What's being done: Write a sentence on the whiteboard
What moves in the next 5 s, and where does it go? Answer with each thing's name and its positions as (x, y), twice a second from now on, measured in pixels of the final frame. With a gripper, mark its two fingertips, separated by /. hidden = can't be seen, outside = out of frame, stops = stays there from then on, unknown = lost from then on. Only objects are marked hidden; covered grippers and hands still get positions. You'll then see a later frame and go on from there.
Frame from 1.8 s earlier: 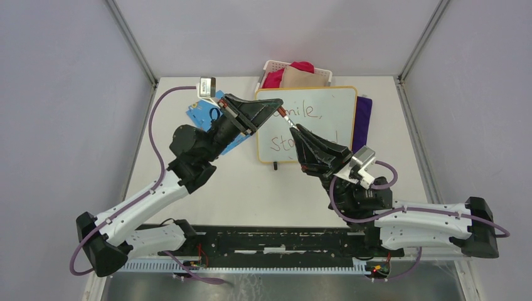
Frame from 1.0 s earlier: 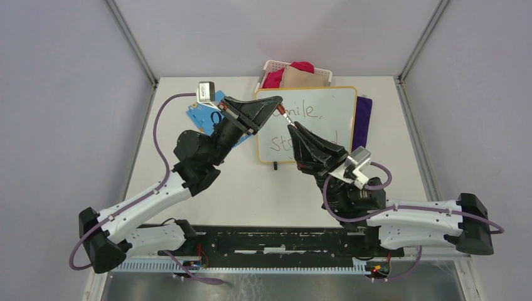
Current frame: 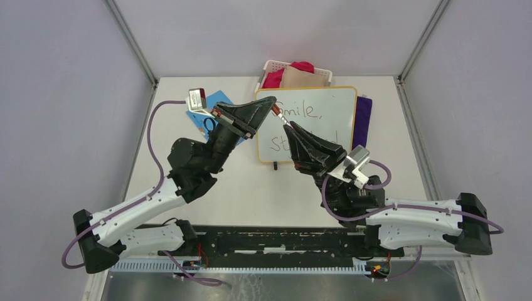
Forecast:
white marker with red cap: (288, 124) (288, 120) (290, 118) (299, 125) (298, 127) (298, 127) (293, 126) stops
robot's left gripper: (278, 100)/(278, 100) (283, 107)/(284, 107) (299, 134)/(303, 138) (284, 114)/(290, 118) (287, 107)/(290, 108) (291, 107)/(292, 108) (294, 116)/(296, 117) (288, 118)/(289, 120) stops
robot's right gripper: (288, 122)/(291, 120) (288, 120)/(291, 118) (292, 119)/(294, 117) (300, 128)/(303, 126) (299, 130)/(302, 128) (299, 130)/(302, 128) (292, 129)/(295, 126) stops

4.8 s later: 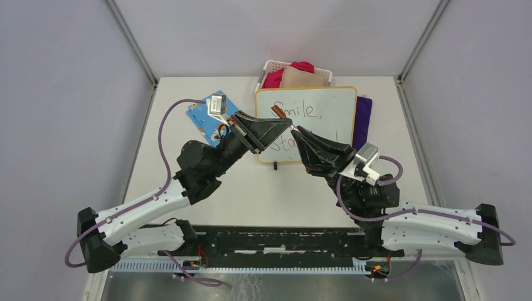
white marker with red cap: (292, 126) (278, 136) (262, 152) (258, 164) (258, 166) (260, 165) (264, 161) hidden hidden hidden hidden
robot's left gripper: (291, 119)/(291, 119) (283, 117)/(283, 117) (261, 149)/(261, 149) (262, 158)/(262, 158) (261, 161)/(261, 161) (259, 160)/(259, 160) (216, 139)/(236, 151) (230, 143)/(254, 152) (231, 146)/(256, 154) (214, 142)/(240, 147) (212, 141)/(238, 146)
robot's right gripper: (294, 129)/(296, 127) (296, 133)/(307, 122) (273, 165)/(281, 150) (262, 170)/(267, 158) (256, 175)/(259, 163) (253, 172)/(253, 172) (272, 167)/(272, 167) (291, 179)/(291, 179) (295, 185)/(295, 185) (294, 189)/(294, 189) (296, 191)/(296, 191)

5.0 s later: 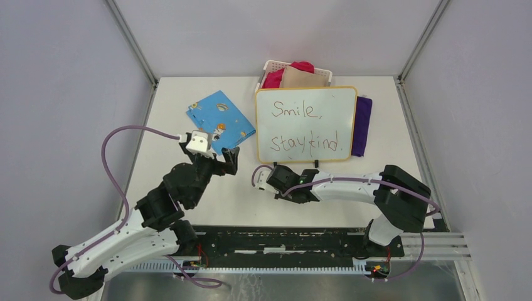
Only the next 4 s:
robot's left gripper: (212, 141)/(238, 146) (215, 142)/(241, 148) (216, 143)/(242, 149) (217, 143)/(242, 149) (217, 143)/(242, 149) (218, 143)/(244, 150) (219, 143)/(244, 150) (228, 142)/(253, 150) (227, 135)/(254, 139)
robot's right gripper: (296, 191)/(296, 191) (296, 192)/(296, 192) (296, 194)/(296, 192) (295, 194)/(296, 191) (295, 194)/(296, 191) (294, 194)/(297, 186) (289, 191)/(296, 176) (321, 146)/(346, 140) (340, 133)/(369, 136)

